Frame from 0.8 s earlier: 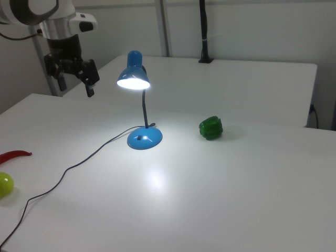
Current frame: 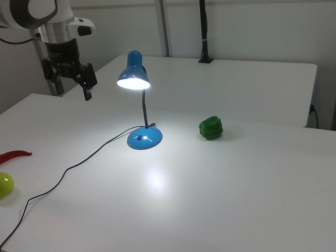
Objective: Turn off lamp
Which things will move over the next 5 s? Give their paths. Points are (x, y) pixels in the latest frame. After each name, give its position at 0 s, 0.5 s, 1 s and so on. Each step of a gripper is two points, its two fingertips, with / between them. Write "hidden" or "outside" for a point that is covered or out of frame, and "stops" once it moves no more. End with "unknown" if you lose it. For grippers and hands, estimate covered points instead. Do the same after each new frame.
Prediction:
robot gripper: (61, 94)/(88, 99) (66, 95)/(87, 99) (72, 99)/(87, 103) (78, 105)/(88, 107) (85, 111)/(88, 112) (99, 117)/(101, 118) (114, 123)/(115, 123) (123, 128)/(124, 128) (132, 133)/(134, 134) (138, 137)/(140, 137) (139, 138)/(140, 138)

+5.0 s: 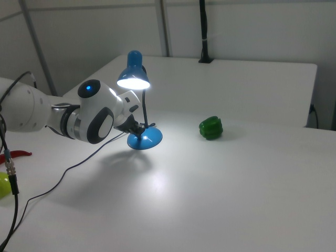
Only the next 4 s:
robot gripper: (139, 138)/(140, 138) (139, 139)/(141, 139) (139, 140)/(141, 140) (139, 141)/(141, 141) (134, 140)/(137, 140) (112, 134)/(124, 136) (90, 127)/(110, 132) (70, 113)/(95, 120) (60, 100)/(86, 107)

